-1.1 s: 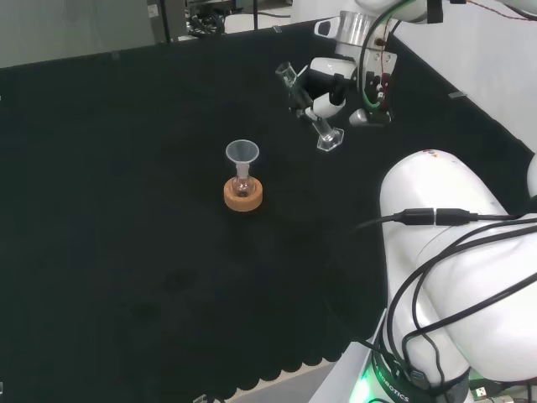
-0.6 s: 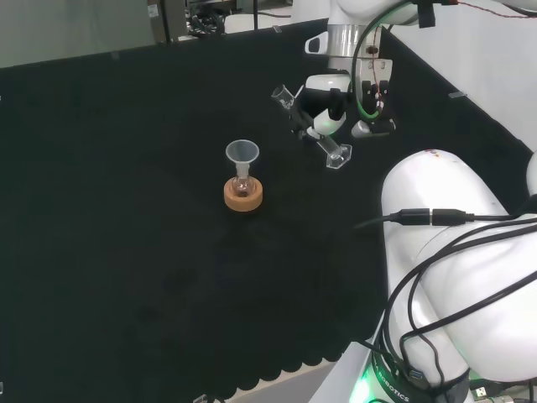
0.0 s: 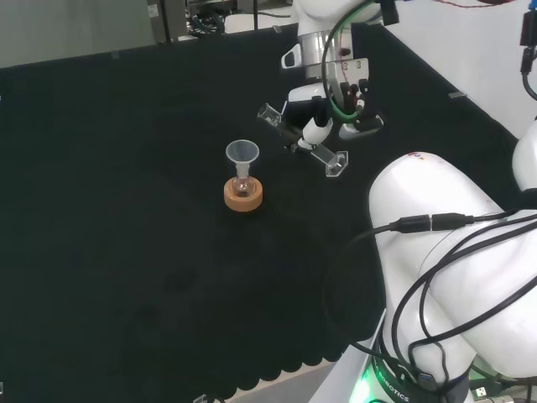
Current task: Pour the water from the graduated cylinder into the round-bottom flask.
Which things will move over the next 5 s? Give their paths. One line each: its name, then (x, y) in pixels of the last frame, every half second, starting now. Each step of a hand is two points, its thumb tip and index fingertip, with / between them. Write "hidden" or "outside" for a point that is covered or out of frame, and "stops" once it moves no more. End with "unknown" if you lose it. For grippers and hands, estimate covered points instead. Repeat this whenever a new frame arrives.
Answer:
robot hand: (298, 149)/(285, 137) (301, 154)/(287, 142) stops

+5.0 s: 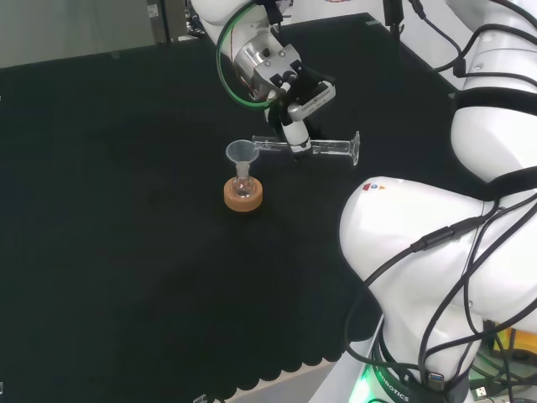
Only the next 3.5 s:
clear glass graduated cylinder: (306, 146) (305, 144) (304, 144) (302, 144) (301, 144) (298, 144) (292, 144) (294, 139)
robot hand: (303, 155)/(287, 146) (301, 153)/(286, 145) (301, 152)/(285, 144) (299, 152)/(283, 144) (297, 152)/(281, 144) (294, 152)/(278, 144) (288, 153)/(272, 144) (290, 147)/(274, 138)

